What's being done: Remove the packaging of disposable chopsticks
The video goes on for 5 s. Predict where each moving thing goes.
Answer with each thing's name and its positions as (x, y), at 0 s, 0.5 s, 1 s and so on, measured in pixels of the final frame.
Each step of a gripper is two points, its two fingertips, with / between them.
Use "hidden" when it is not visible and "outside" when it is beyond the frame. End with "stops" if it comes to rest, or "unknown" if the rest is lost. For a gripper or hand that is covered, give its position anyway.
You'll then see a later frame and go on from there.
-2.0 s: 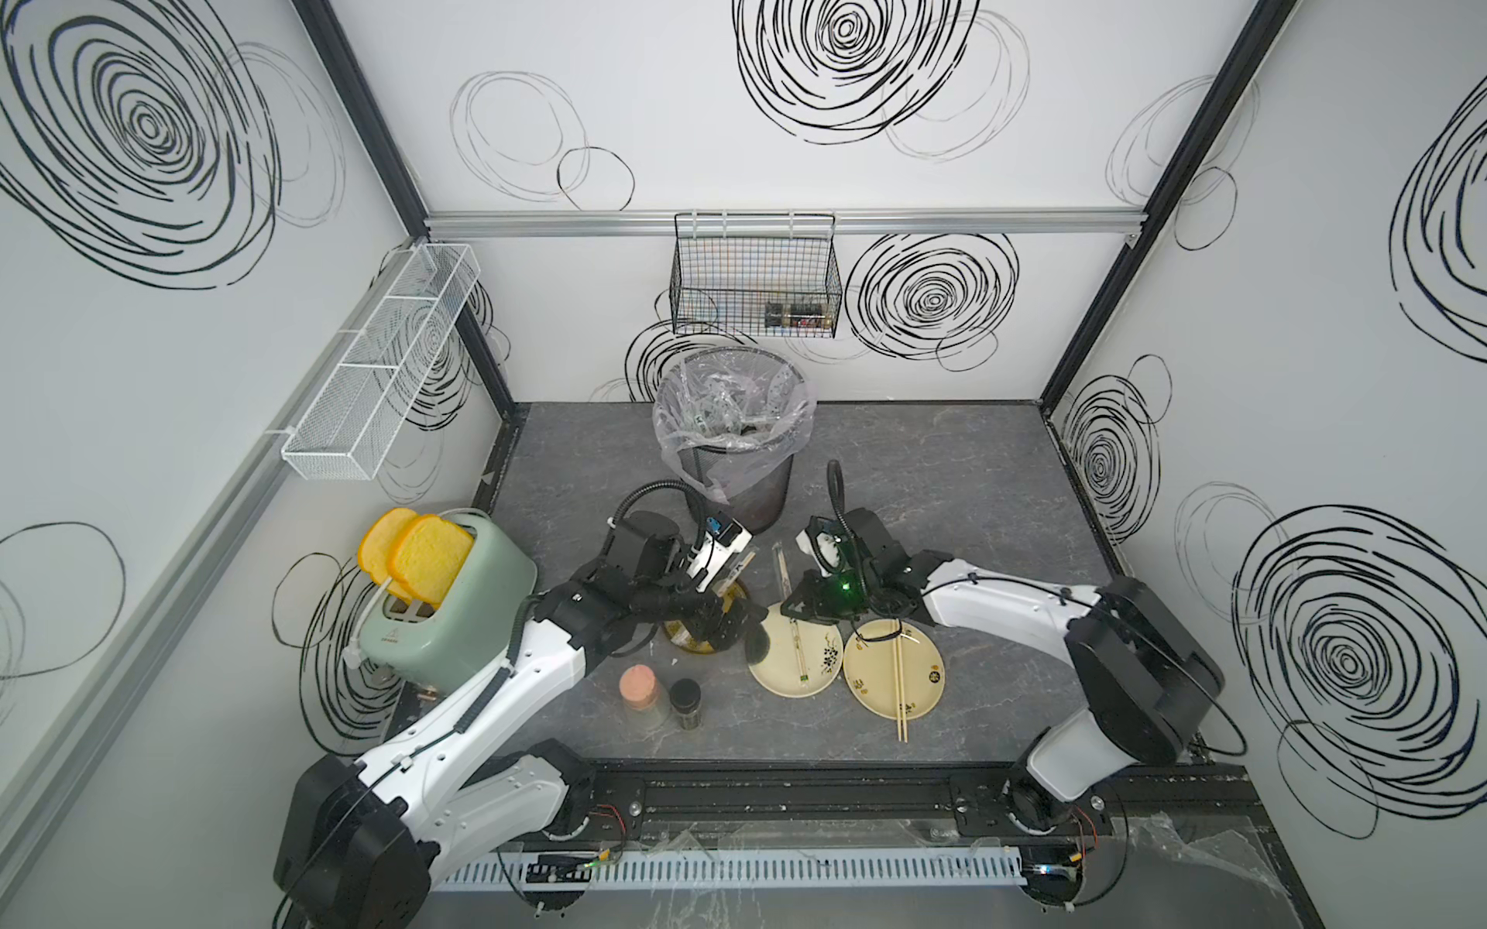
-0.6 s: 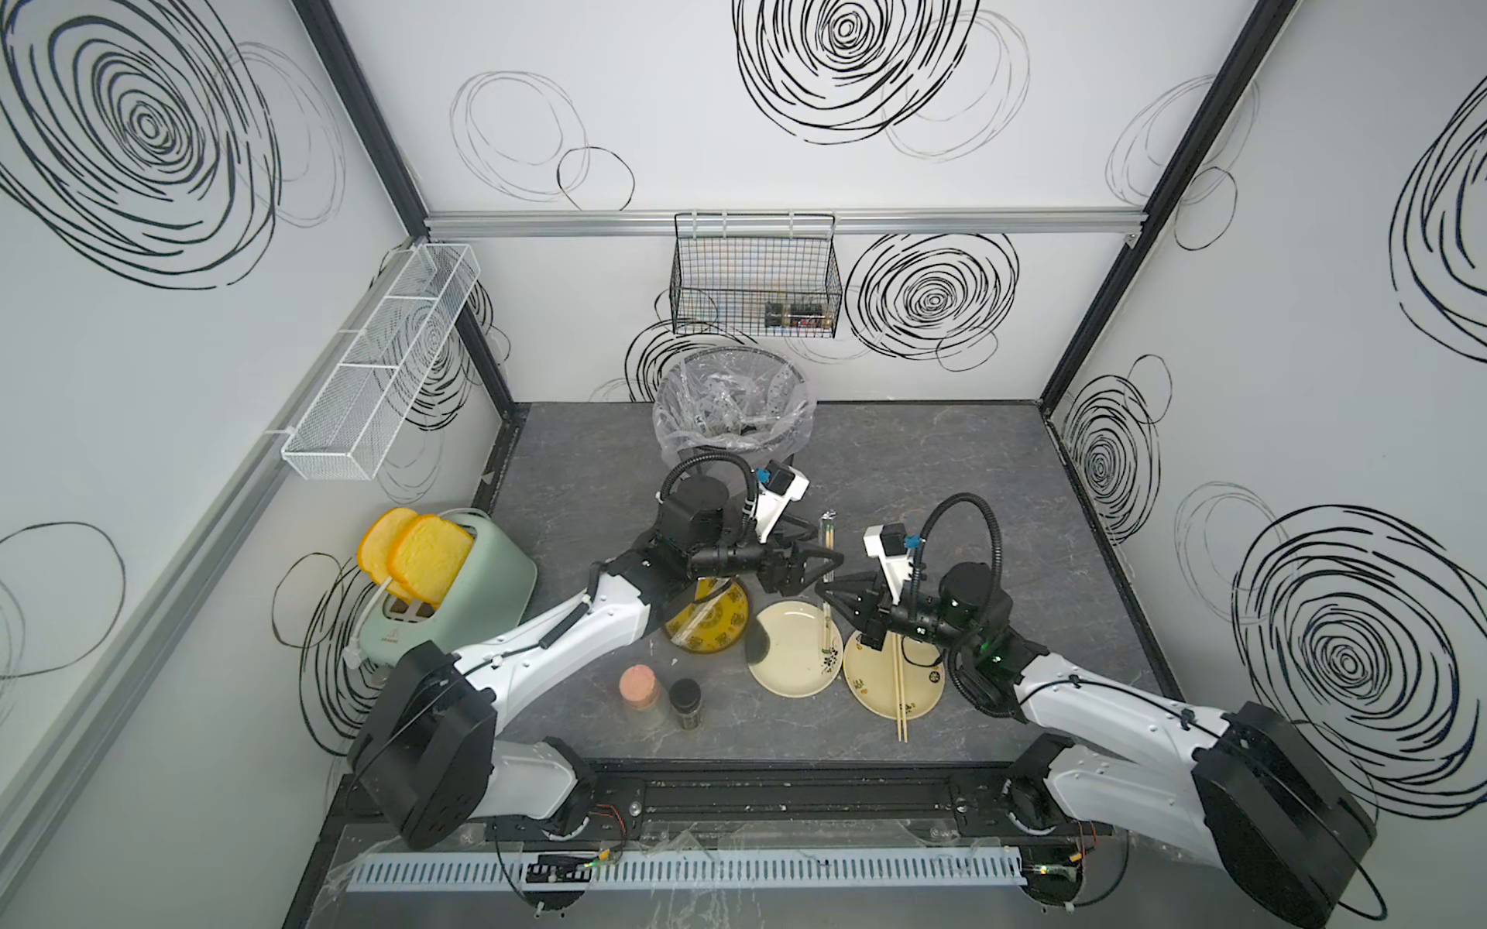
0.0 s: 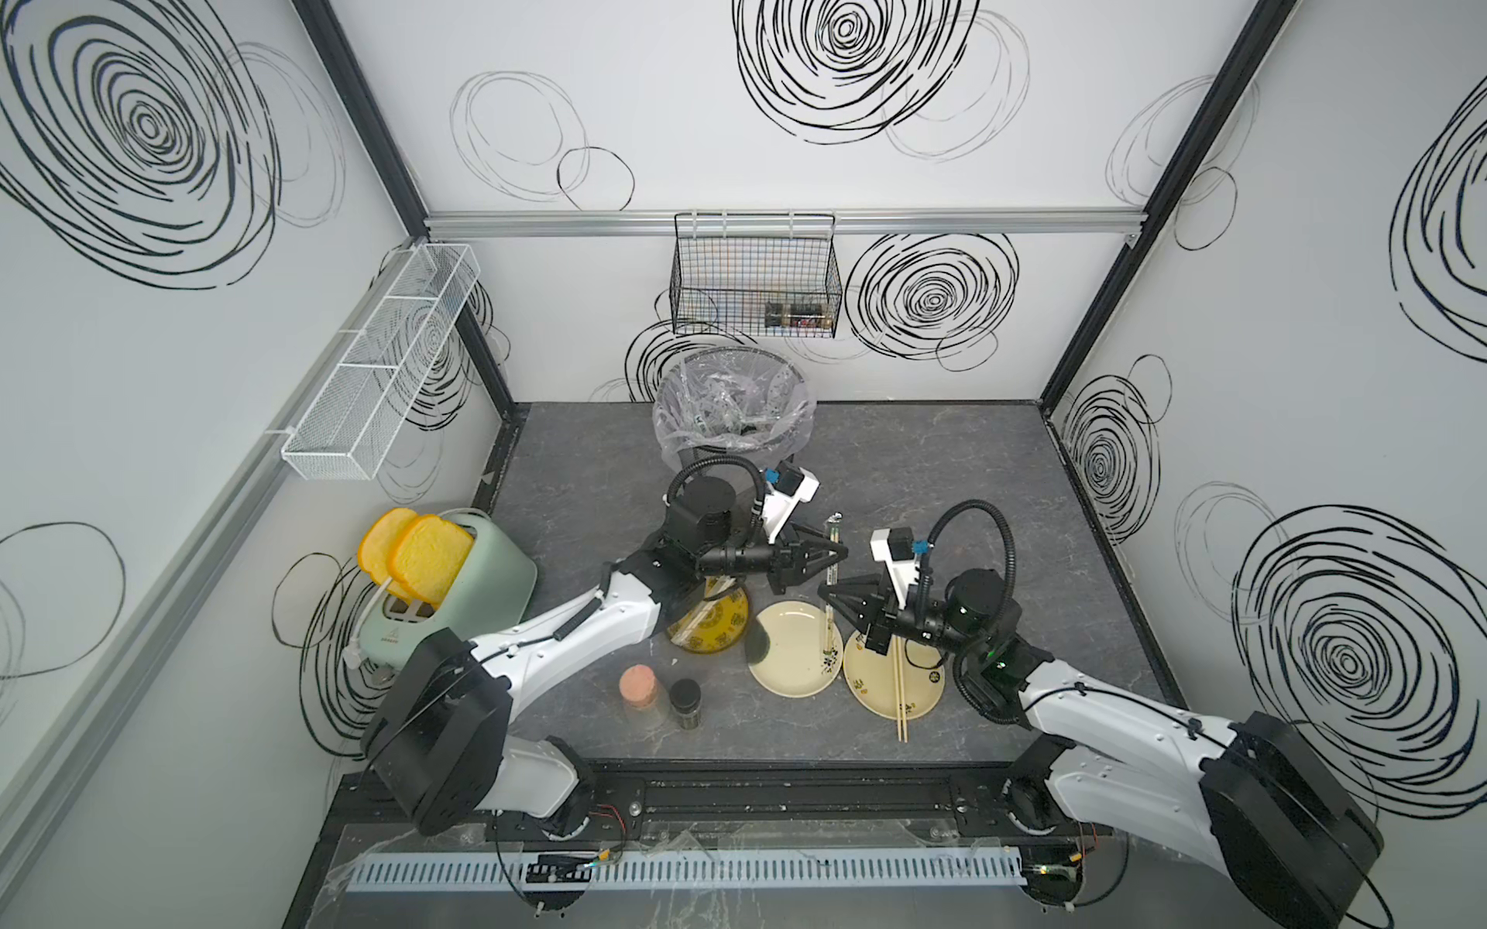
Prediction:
robot's left gripper: (842, 544)/(847, 552) (844, 541)/(845, 543) (835, 526)/(836, 528) (836, 529)/(837, 531) (834, 546)/(837, 551) (832, 567)/(835, 573) (820, 484)/(840, 517) (835, 507)/(839, 513) (831, 555)/(834, 559) (828, 567)/(834, 576) (817, 495)/(838, 524)

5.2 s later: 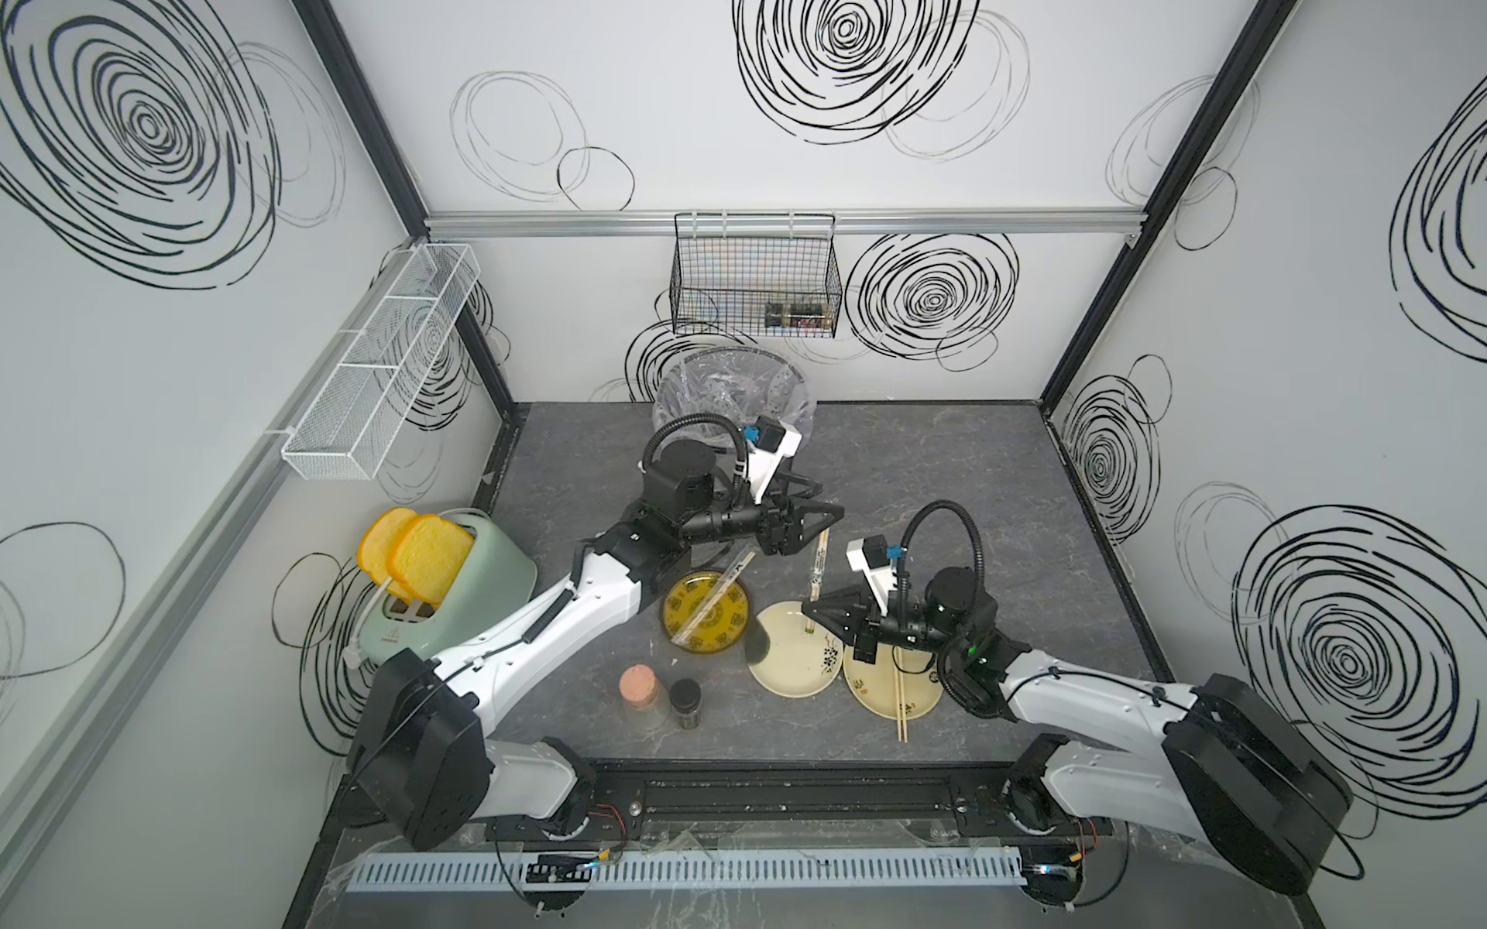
clear plastic chopstick wrapper: (818, 564) (816, 575) (813, 591) (814, 593) (818, 582) (818, 578) (815, 591) (815, 609) (816, 612) (821, 607) (822, 598)
robot's left gripper: (821, 487)/(842, 511) (831, 517)/(833, 519) (828, 543)/(830, 546) (830, 575)/(835, 583) (816, 517)/(838, 544) (825, 532)/(831, 539) (824, 552)/(826, 554) (825, 577)/(828, 581) (829, 597)/(833, 601) (828, 579)/(844, 599) (818, 508)/(836, 529)

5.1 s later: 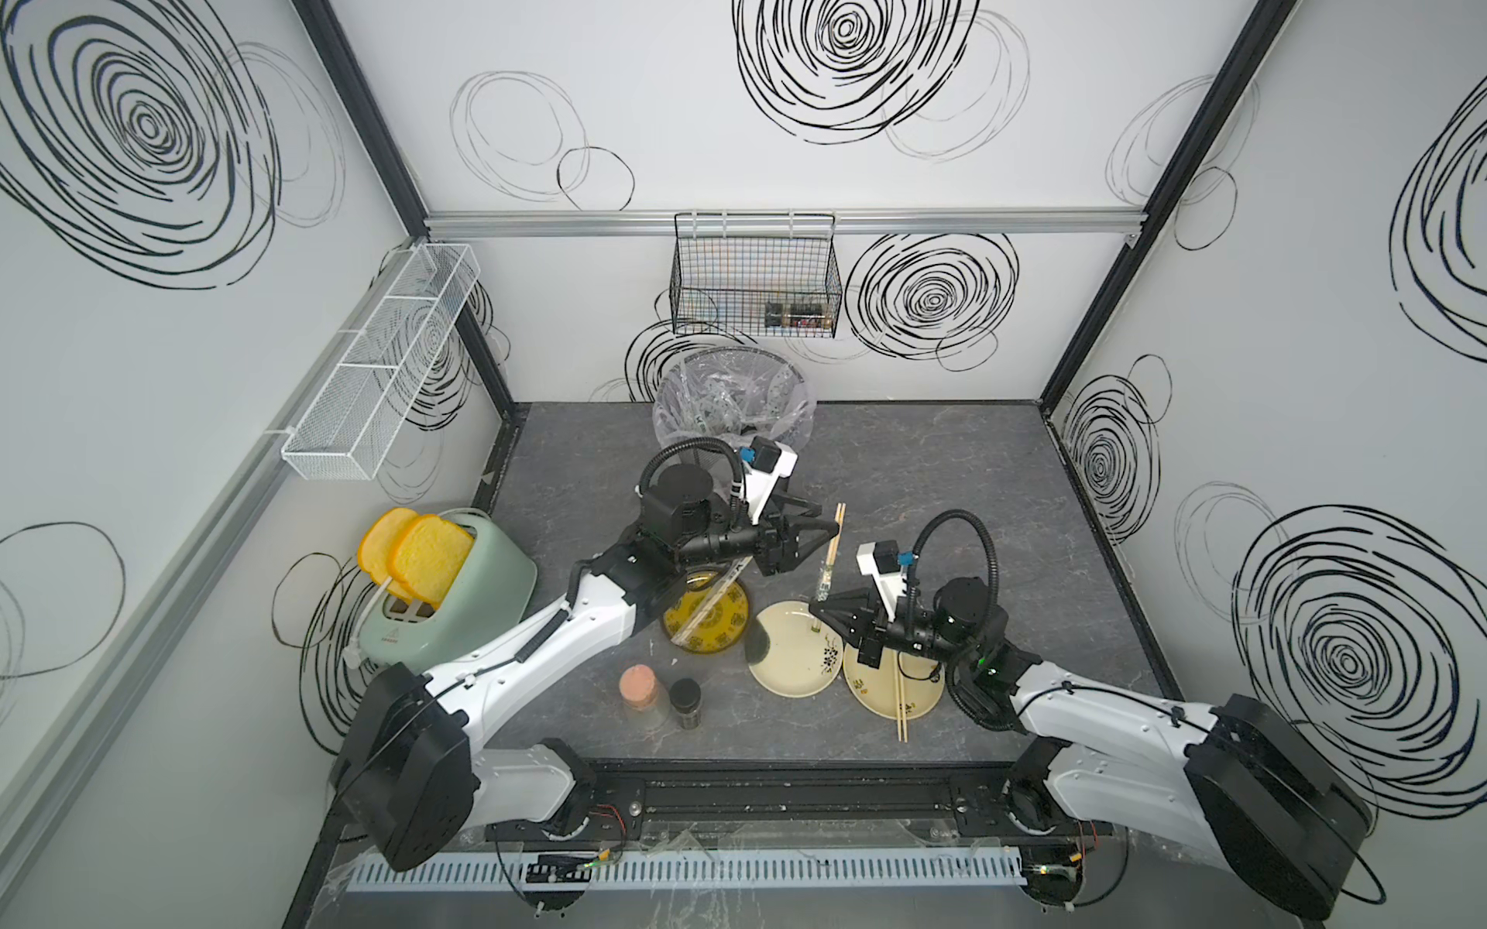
wooden chopsticks: (829, 564) (827, 562) (806, 546) (766, 539) stops
clear plastic chopstick wrapper: (822, 597) (820, 595) (806, 581) (775, 578) (768, 580) (767, 579) (769, 582) (774, 598) (780, 614) stops
robot's left gripper: (821, 509)/(837, 528) (841, 523)/(845, 528) (819, 508)/(820, 510) (762, 496)/(763, 498) stops
robot's right gripper: (809, 607)/(810, 605) (809, 606)/(809, 604) (797, 612)/(804, 596) (771, 609)/(771, 608) (780, 631)/(781, 631) (784, 631)/(795, 609) (769, 614)/(772, 607) (782, 638)/(784, 635) (773, 617)/(781, 599) (776, 624)/(778, 620) (778, 637)/(786, 620)

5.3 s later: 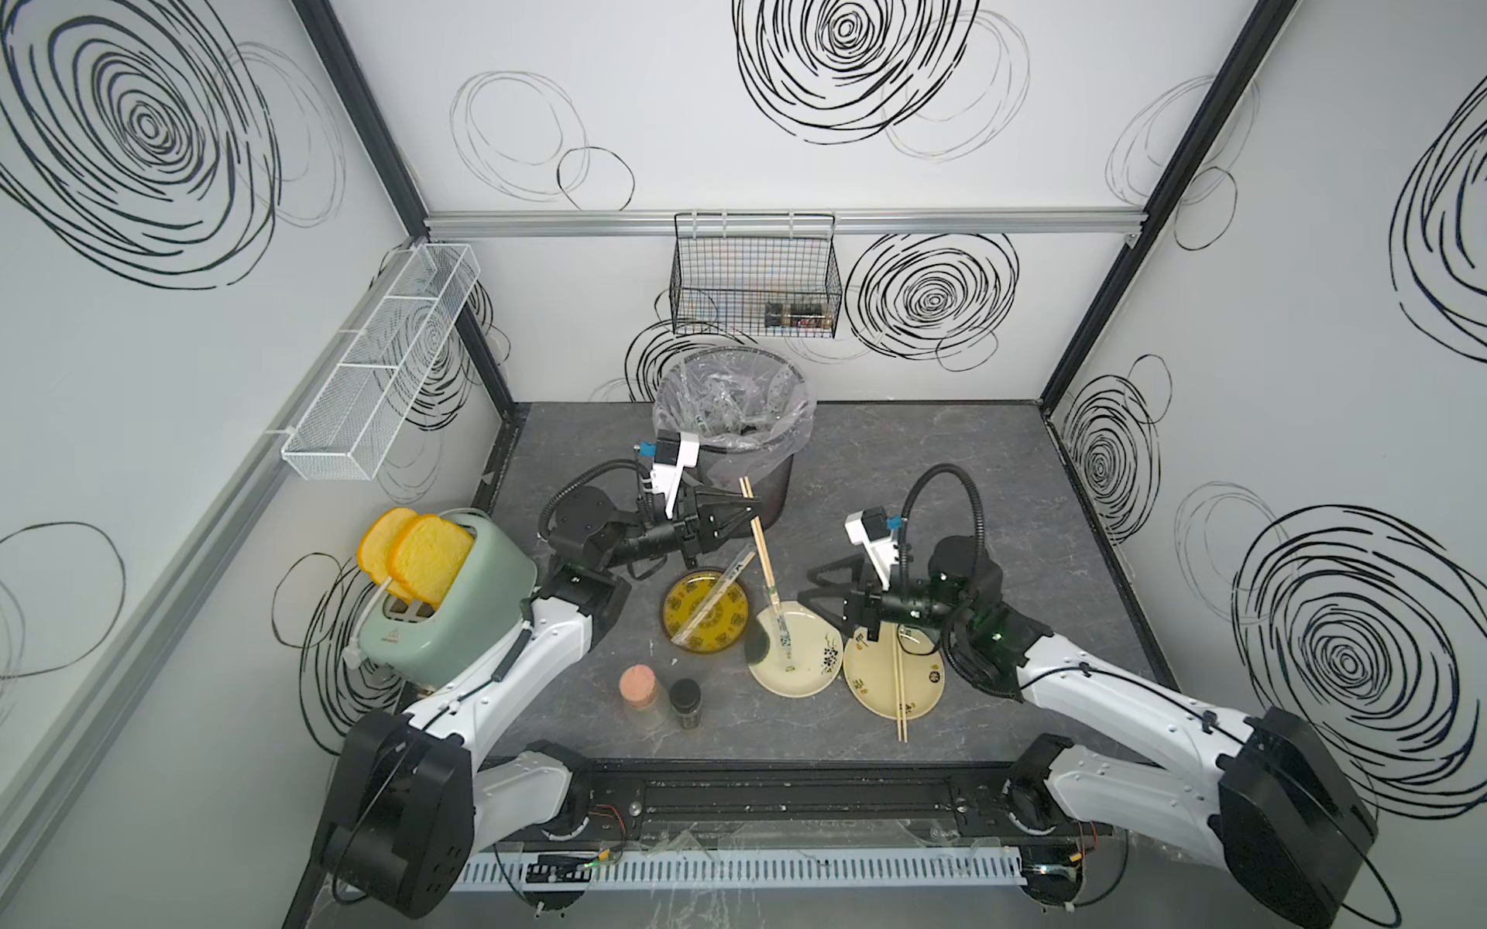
wooden chopsticks: (762, 543) (769, 549) (775, 550) (826, 545) (851, 541) stops
clear plastic chopstick wrapper: (783, 622) (786, 630) (789, 635) (819, 633) (829, 627) (829, 625) (825, 628) (821, 631) (815, 636) (806, 640) (795, 641)
robot's left gripper: (761, 501)/(762, 502) (771, 511)/(772, 512) (772, 510)/(775, 518) (771, 547)/(783, 565) (812, 634)/(831, 659) (823, 630)/(842, 650) (818, 616)/(836, 634) (828, 609)/(838, 619) (829, 617)/(831, 619) (820, 625)/(821, 625) (804, 613)/(804, 614)
robot's right gripper: (798, 598)/(806, 578) (771, 554)/(771, 537) (759, 568)/(758, 567) (817, 557)/(817, 556) (836, 546)/(836, 545) stops

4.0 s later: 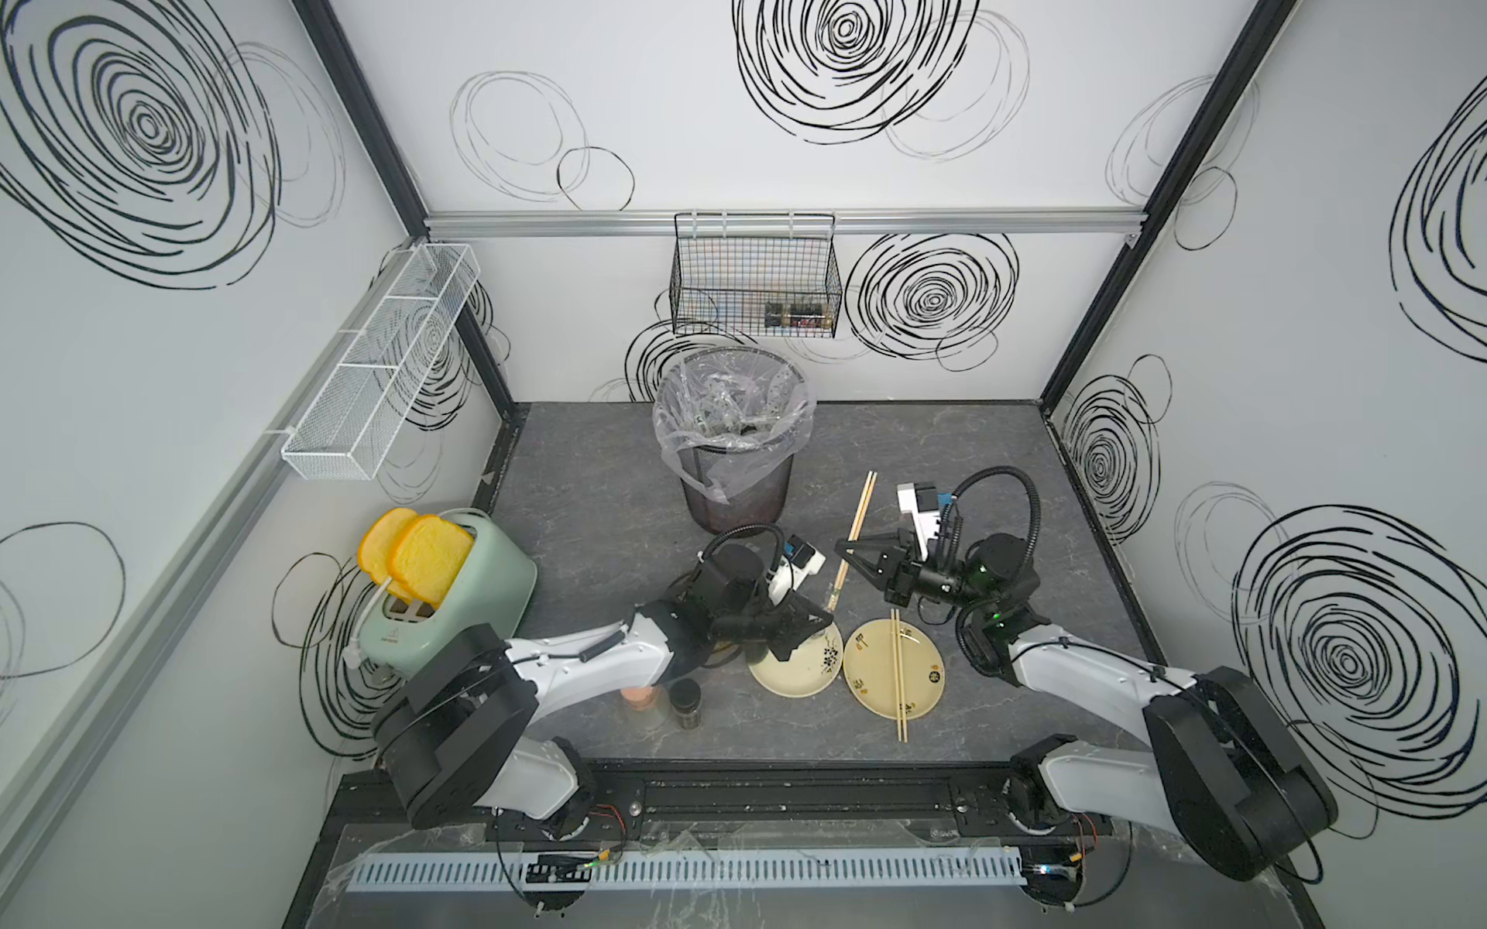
wooden chopsticks: (853, 539) (850, 539) (848, 539) (849, 540) (832, 551) stops
clear plastic chopstick wrapper: (815, 636) (806, 640) (795, 641) (776, 595) (770, 565) (751, 443) (731, 337) (743, 341) (743, 373) (741, 400) (743, 415)
robot's left gripper: (829, 617)/(831, 619) (820, 625)/(821, 625) (804, 613)/(804, 614) (783, 593)/(783, 594) (777, 560)/(778, 560) (782, 426)/(782, 426) (741, 326)/(741, 326) (755, 338)/(756, 338) (749, 376)/(749, 377) (742, 396)/(743, 396) (746, 435)/(746, 436)
robot's right gripper: (836, 546)/(836, 544) (836, 545)/(837, 544) (834, 544)/(835, 543) (833, 544)/(834, 542) (816, 558)/(817, 557) stops

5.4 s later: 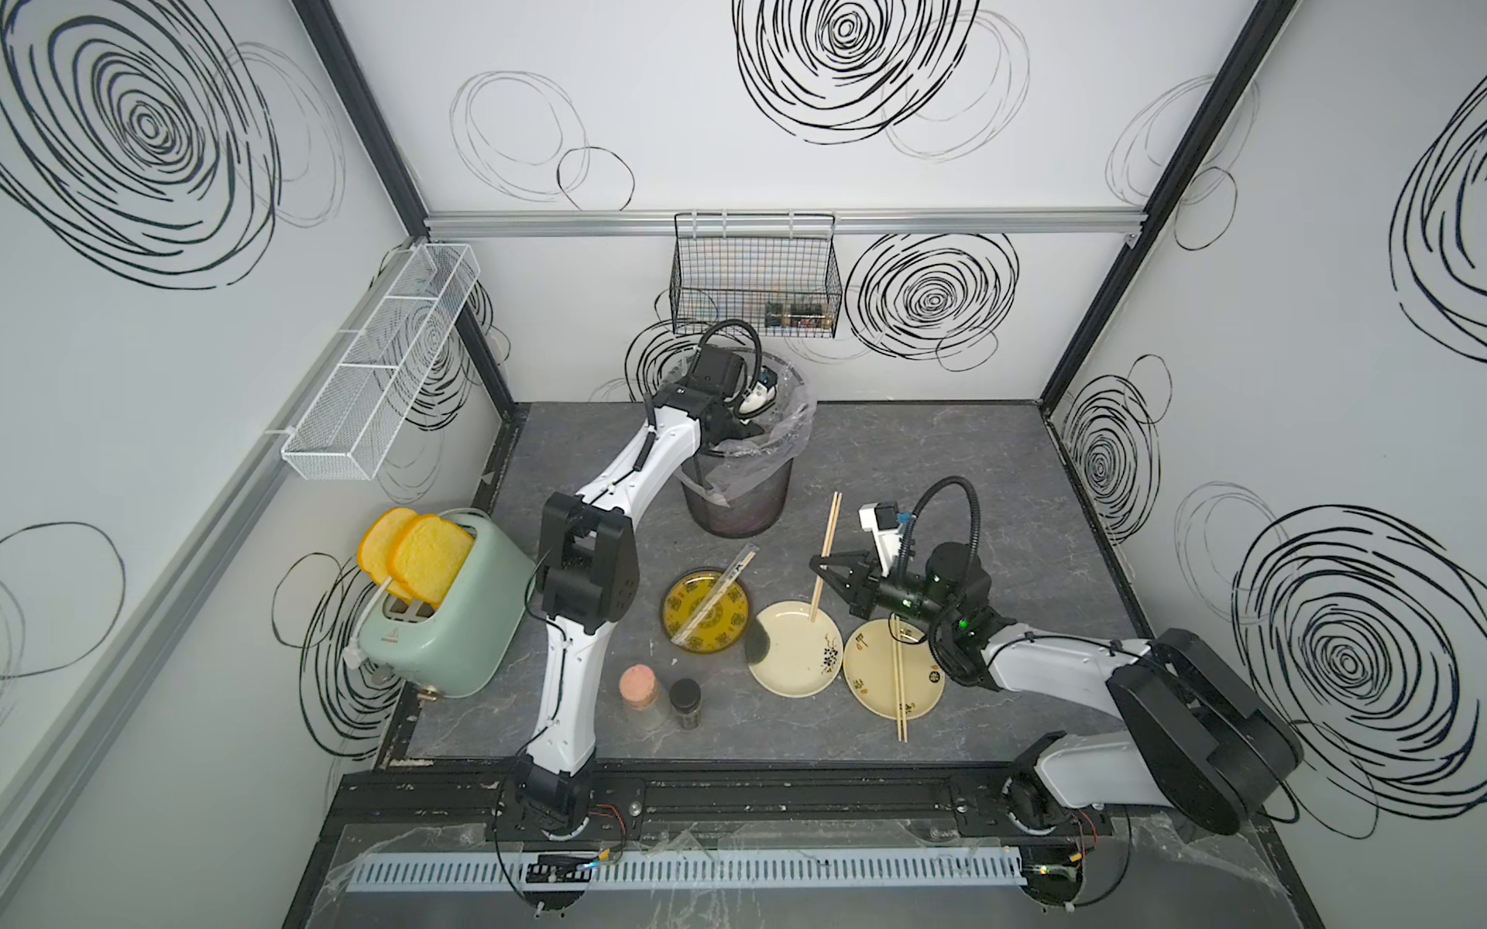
wooden chopsticks: (825, 555) (823, 556) (820, 557) (815, 579) (807, 606) (795, 646) stops
robot's left gripper: (737, 429)/(756, 444) (730, 391)/(763, 415) (696, 346)/(742, 370) (694, 478)/(732, 506) (713, 520)/(748, 556) stops
robot's right gripper: (811, 563)/(812, 562) (809, 563)/(809, 562) (806, 566)/(808, 565) (794, 560)/(795, 560) (796, 623)/(797, 623) (787, 650)/(789, 650) (793, 653)/(795, 653) (793, 650)/(798, 651) (792, 649)/(800, 651) (789, 646)/(801, 648) (795, 624)/(810, 624)

